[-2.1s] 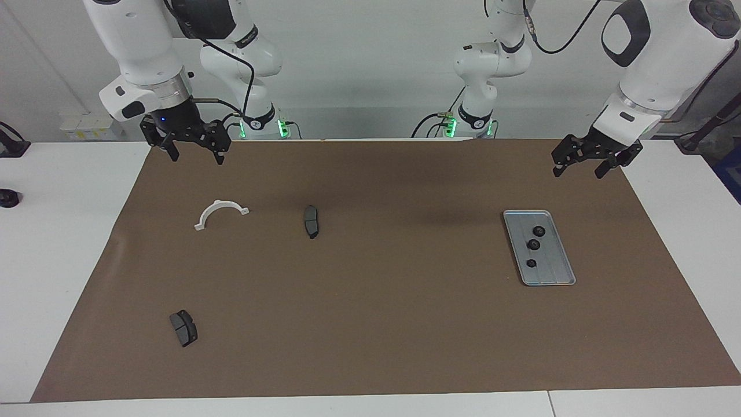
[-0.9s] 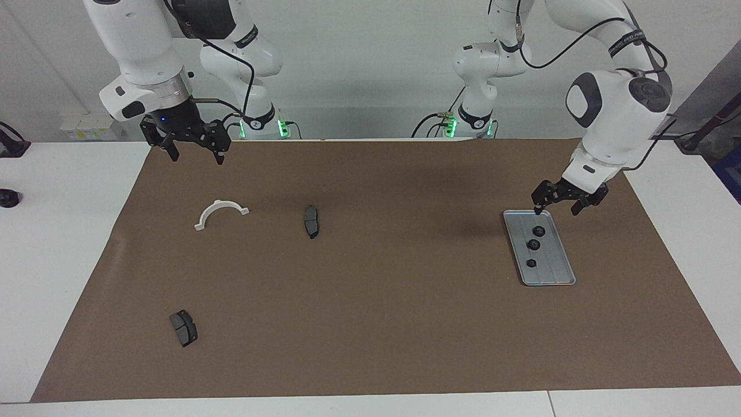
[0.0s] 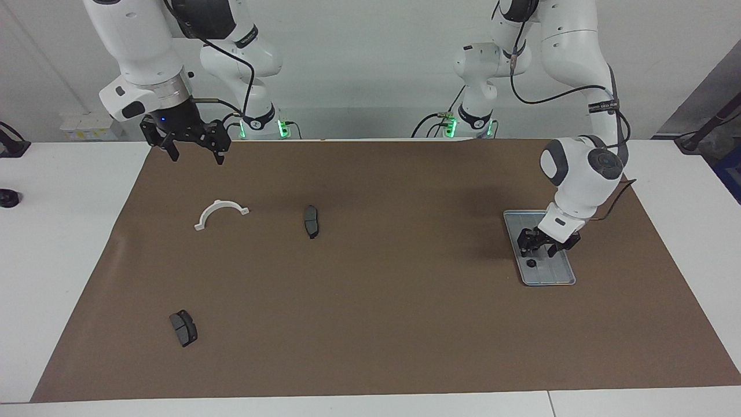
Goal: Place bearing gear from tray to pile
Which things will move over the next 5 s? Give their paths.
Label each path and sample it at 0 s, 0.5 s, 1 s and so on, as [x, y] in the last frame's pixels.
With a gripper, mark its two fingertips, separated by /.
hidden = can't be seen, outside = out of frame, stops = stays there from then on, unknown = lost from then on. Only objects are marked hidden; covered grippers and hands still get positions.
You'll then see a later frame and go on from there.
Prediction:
small black bearing gear: [531, 263] [531, 263] [531, 263] [531, 263] [531, 263] [537, 264] [508, 264] [426, 246] [390, 233] stops
robot's left gripper: [525, 255]/[549, 255] [529, 262]/[547, 262] [528, 264]/[545, 264] [528, 266]/[543, 266] [528, 268]/[539, 268] [532, 267]/[540, 267] [510, 267]/[519, 267] [419, 249]/[427, 249] [385, 234]/[395, 234] [409, 249]/[440, 247] [500, 254]/[532, 251]
robot's right gripper: [177, 158]/[219, 161] [177, 158]/[219, 161] [177, 158]/[219, 161] [177, 158]/[219, 161] [177, 158]/[219, 161] [177, 158]/[219, 161] [177, 158]/[219, 161] [177, 158]/[219, 161] [177, 158]/[219, 161] [178, 158]/[219, 161] [227, 167]/[268, 166]

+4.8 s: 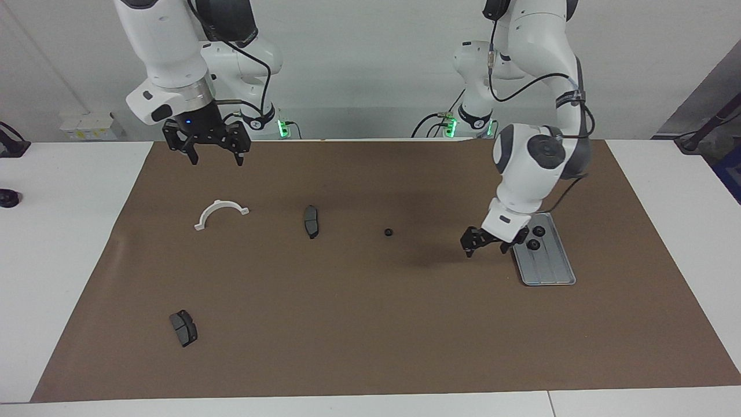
small black bearing gear: [388, 232] [388, 232] [388, 232] [388, 232] [388, 232] [388, 232] [387, 232] [369, 243] [324, 257] [263, 264] [221, 269]
black bearing gear: [533, 244] [533, 244] [533, 244] [533, 244] [533, 244] [533, 244] [536, 249] [494, 250] [444, 244] [413, 238] [394, 234]
robot's left gripper: [470, 255]/[502, 252] [525, 248]/[555, 248] [526, 243]/[552, 244] [527, 243]/[546, 244] [526, 243]/[541, 243] [527, 243]/[538, 243] [534, 247]/[545, 248] [507, 253]/[519, 252] [427, 240]/[439, 239] [385, 229]/[402, 229] [420, 246]/[450, 242]
robot's right gripper: [197, 162]/[239, 163] [284, 177]/[321, 176] [343, 205]/[376, 205] [369, 218]/[400, 219] [378, 231]/[400, 232] [381, 234]/[398, 234] [381, 235]/[396, 235] [380, 239]/[387, 240] [314, 263]/[322, 264] [248, 266]/[256, 266] [210, 271]/[218, 271]

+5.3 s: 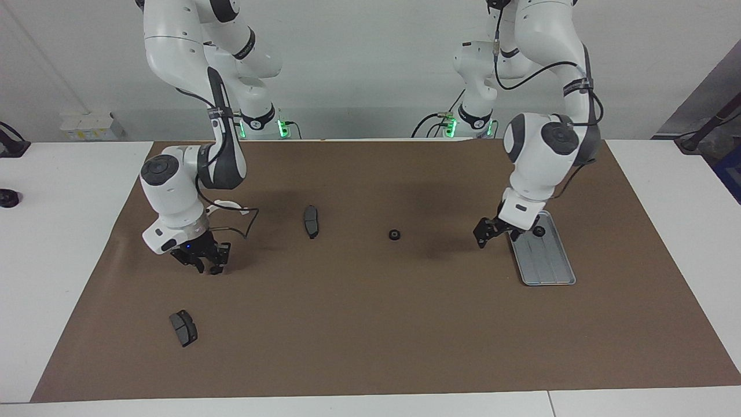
black bearing gear: [394, 234] [394, 234] [394, 234] [394, 234] [394, 234] [394, 234] [394, 234] [390, 235] [336, 249] [284, 245] [269, 242]
black bearing gear: [538, 231] [538, 231] [538, 231] [538, 231] [538, 231] [538, 231] [531, 236] [513, 243] [433, 240] [404, 240] [403, 242]
robot's left gripper: [481, 246]/[511, 240] [534, 237]/[563, 234] [531, 236]/[556, 233] [531, 234]/[551, 232] [534, 230]/[550, 229] [534, 231]/[546, 230] [537, 232]/[548, 231] [508, 244]/[519, 242] [426, 241]/[438, 240] [398, 240]/[422, 240] [475, 239]/[509, 237]
robot's right gripper: [203, 271]/[219, 271] [223, 260]/[258, 259] [305, 239]/[338, 239] [355, 229]/[388, 229] [382, 232]/[412, 232] [387, 237]/[407, 236] [388, 238]/[406, 237] [389, 240]/[400, 239] [329, 252]/[341, 253] [274, 251]/[286, 252] [258, 243]/[276, 244]

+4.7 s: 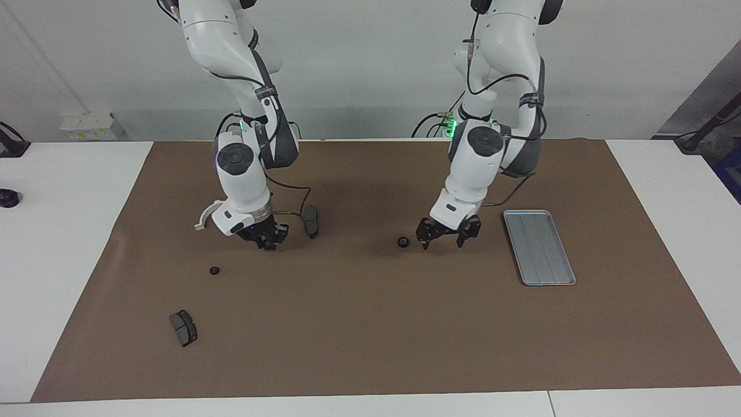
black bearing gear: [403, 242] [403, 242] [403, 242] [403, 242] [403, 242] [403, 242] [402, 242] [389, 249] [336, 268] [255, 286] [241, 290]
robot's left gripper: [425, 248]/[456, 246] [518, 222]/[552, 220] [546, 181]/[582, 179] [549, 180]/[586, 177] stops
robot's right gripper: [262, 247]/[273, 248] [254, 242]/[283, 244] [303, 237]/[336, 236] [368, 233]/[400, 233] [391, 240]/[422, 239] [391, 240]/[417, 239] [393, 243]/[412, 242] [393, 246]/[405, 246] [324, 271]/[337, 272] [246, 289]/[259, 287] [226, 290]/[252, 287]

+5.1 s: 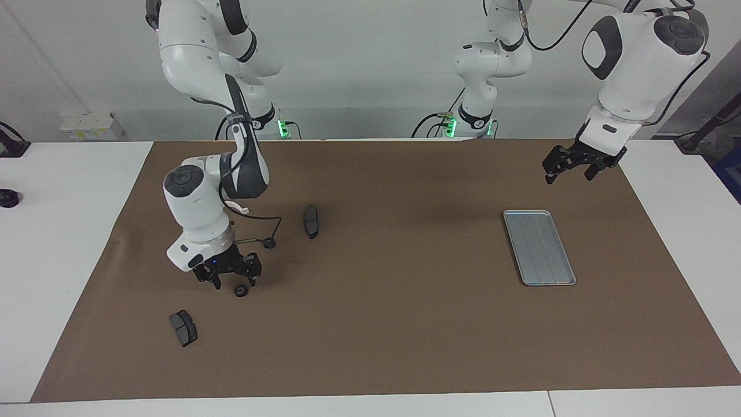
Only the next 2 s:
robot's right gripper: [220, 287]/[251, 284] [186, 230]/[227, 230] [169, 172]/[212, 174] [171, 157]/[214, 157] [173, 159]/[215, 159]

